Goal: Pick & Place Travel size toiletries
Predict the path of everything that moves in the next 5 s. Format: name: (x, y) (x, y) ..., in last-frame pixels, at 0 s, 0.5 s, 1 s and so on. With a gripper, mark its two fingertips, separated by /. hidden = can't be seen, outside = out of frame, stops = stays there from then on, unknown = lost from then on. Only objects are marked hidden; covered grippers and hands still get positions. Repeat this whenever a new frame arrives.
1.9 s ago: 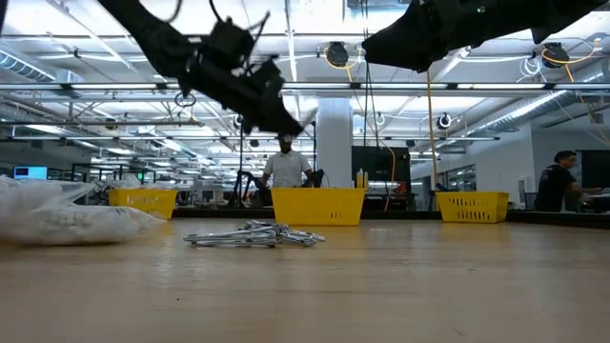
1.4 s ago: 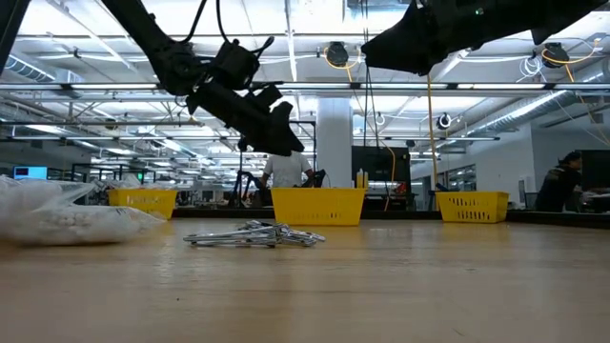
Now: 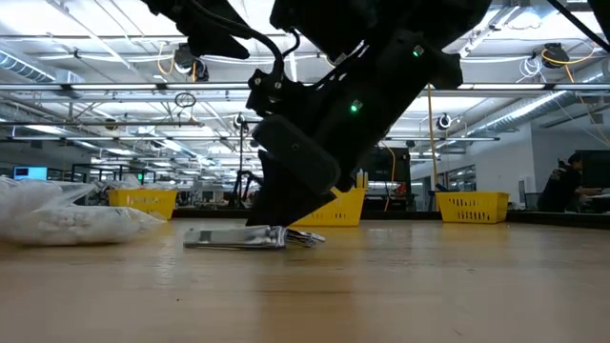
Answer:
silver nail clipper: (282, 235) (279, 234) (277, 105) (313, 150) hidden hidden hidden hidden hidden hidden hidden
silver nail clipper: (234, 238) (231, 242) (231, 242) (231, 242) (231, 242) (231, 242) (231, 242) (232, 240) (247, 214) (284, 143) (304, 160)
robot's left gripper: (250, 56)/(253, 38) (250, 57)/(253, 39) (252, 48)/(251, 29) (251, 74)/(248, 60) (262, 90)/(260, 80) (246, 168)/(209, 167) (236, 227)/(169, 229) (228, 272)/(182, 281) (217, 225)/(215, 226) (292, 133)/(292, 133) (310, 167)/(310, 167)
robot's right gripper: (244, 244)/(262, 237) (264, 253)/(267, 251) (258, 109)/(260, 110) (300, 150)/(303, 150) (297, 147)/(308, 149) (281, 74)/(289, 82) (287, 26)/(292, 40) outside/(294, 3) outside outside/(340, 3) (344, 5)/(347, 16)

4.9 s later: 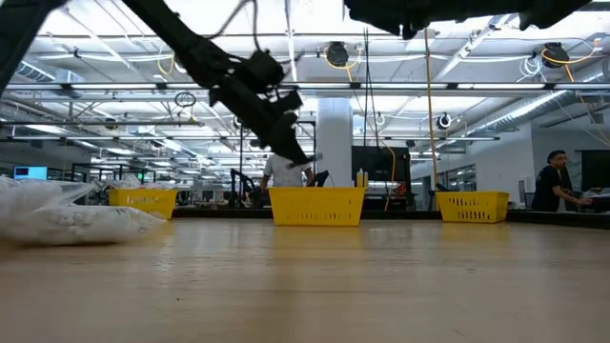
plastic bag of white toiletries: (46, 200) (46, 200) (46, 200) (46, 200) (81, 171) (115, 143) (158, 118) (212, 100) (266, 81) (292, 122) (311, 163)
robot's left gripper: (307, 160)/(307, 160) (304, 170)/(310, 169) (223, 141)/(225, 133) (74, 165)/(75, 149) (8, 225)/(12, 212) (27, 199)/(26, 198) (215, 54)/(215, 54) (263, 58)/(263, 58) (278, 58)/(279, 58) (273, 22)/(277, 21) (230, 45)/(236, 49)
robot's right gripper: (344, 3)/(347, 15) (345, 17)/(348, 27) (345, 17)/(348, 27) outside/(358, 0) outside outside (336, 31)/(341, 42) (275, 44)/(282, 59) (272, 65)/(280, 72) (282, 94)/(282, 94) (327, 171)/(328, 170)

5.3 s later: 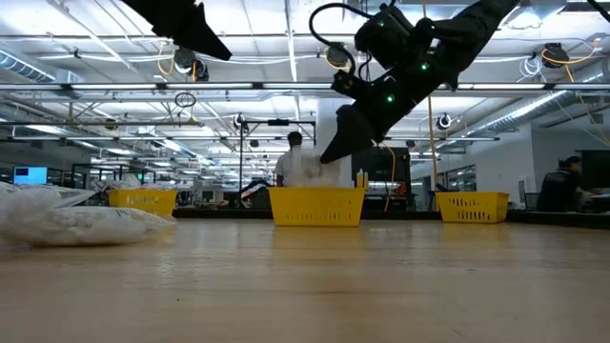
plastic bag of white toiletries: (313, 174) (314, 192) (315, 202) stops
plastic bag of white toiletries: (17, 214) (17, 214) (16, 219) (16, 207) (133, 121) (246, 55) (265, 40) (276, 65) (309, 127) (314, 172) (305, 181)
robot's left gripper: (226, 53)/(232, 57) (190, 92)/(177, 72) (17, 207)/outside outside (119, 121)/(117, 120) (255, 44)/(255, 44) (274, 23)/(274, 24) (274, 23)/(274, 24) (253, 22)/(257, 29) (212, 88)/(215, 91) (173, 126)/(163, 118)
robot's right gripper: (320, 161)/(326, 160) (317, 115)/(332, 123) (314, 92)/(326, 102) (314, 90)/(325, 101) (309, 80)/(320, 99) (279, 42)/(285, 71) (279, 36)/(283, 59) (281, 50)/(281, 50) (321, 129)/(321, 129) (336, 161)/(339, 161) (318, 132)/(334, 140)

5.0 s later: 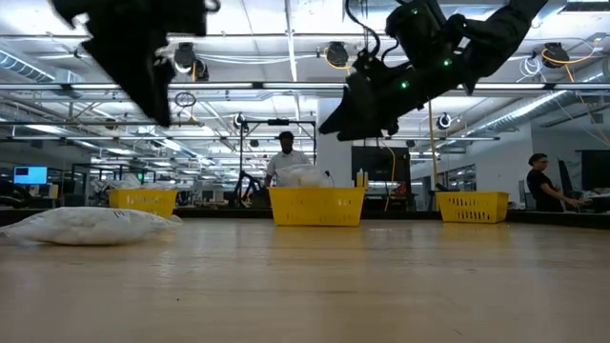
plastic bag with black handwriting: (91, 226) (91, 226) (96, 224) (211, 128) (267, 86) (297, 89) (319, 128) (341, 168) (334, 178) stops
robot's left gripper: (173, 126)/(163, 118) (119, 208)/(103, 204) (89, 238)/(79, 237) (213, 129)/(213, 130) (274, 78)/(274, 79) (288, 77)/(288, 77) (291, 53)/(295, 53) (283, 17)/(287, 15) (277, 21)/(284, 19) (254, 13)/(261, 6) (180, 3)/outside
robot's right gripper: (318, 132)/(334, 140) (313, 92)/(328, 107) (314, 90)/(328, 105) (310, 79)/(322, 101) (305, 46)/(311, 76) (304, 50)/(309, 72) (313, 92)/(313, 93) (342, 144)/(342, 144) (330, 161)/(332, 161) (321, 94)/(329, 113) (358, 32)/(354, 57)

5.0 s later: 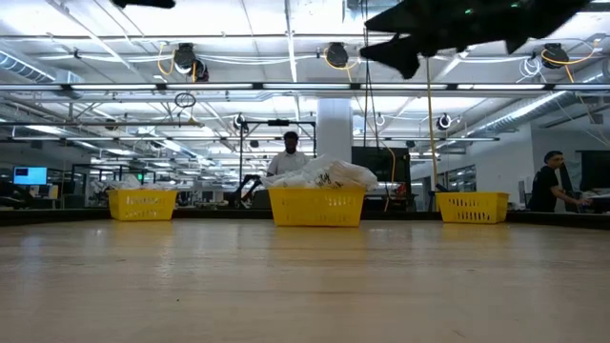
robot's left gripper: (180, 3)/outside (135, 45)/(115, 24) (117, 26)/outside (128, 72)/(99, 52) (126, 83)/(95, 62) (133, 87)/(109, 66) stops
robot's right gripper: (358, 32)/(354, 57) (438, 14)/(426, 39) (475, 22)/(458, 47) (466, 65)/(456, 83) (476, 97)/(459, 109) (486, 121)/(466, 137) stops

